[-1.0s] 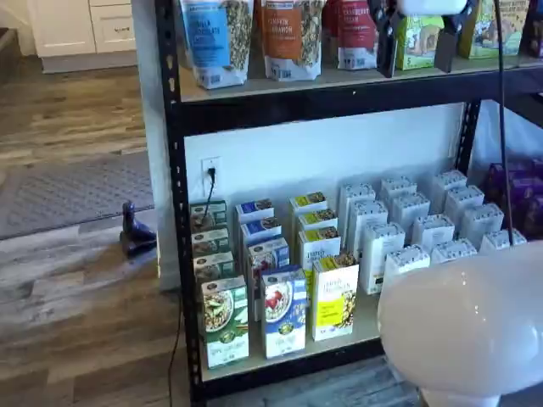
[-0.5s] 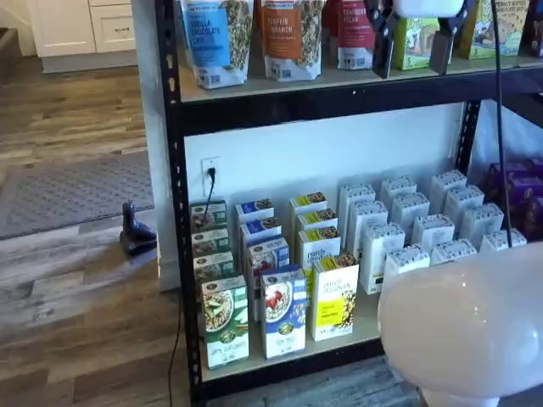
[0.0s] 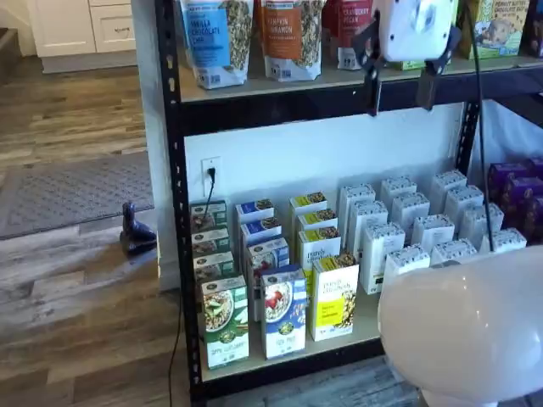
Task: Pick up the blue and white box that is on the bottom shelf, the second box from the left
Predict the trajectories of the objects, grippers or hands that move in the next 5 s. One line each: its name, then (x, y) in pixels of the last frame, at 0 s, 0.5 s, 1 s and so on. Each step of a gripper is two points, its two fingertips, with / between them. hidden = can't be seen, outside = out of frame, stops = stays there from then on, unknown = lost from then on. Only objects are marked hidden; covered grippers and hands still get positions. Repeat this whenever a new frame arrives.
robot gripper: (372, 116)/(428, 111) (353, 160)/(405, 154) (340, 185)/(389, 177) (334, 213)/(381, 205) (333, 240)/(378, 230) (329, 256)/(372, 247) (322, 268)/(364, 259) (313, 276)/(353, 266) (303, 283)/(342, 273) (294, 287)/(332, 278) (290, 282)/(326, 273)

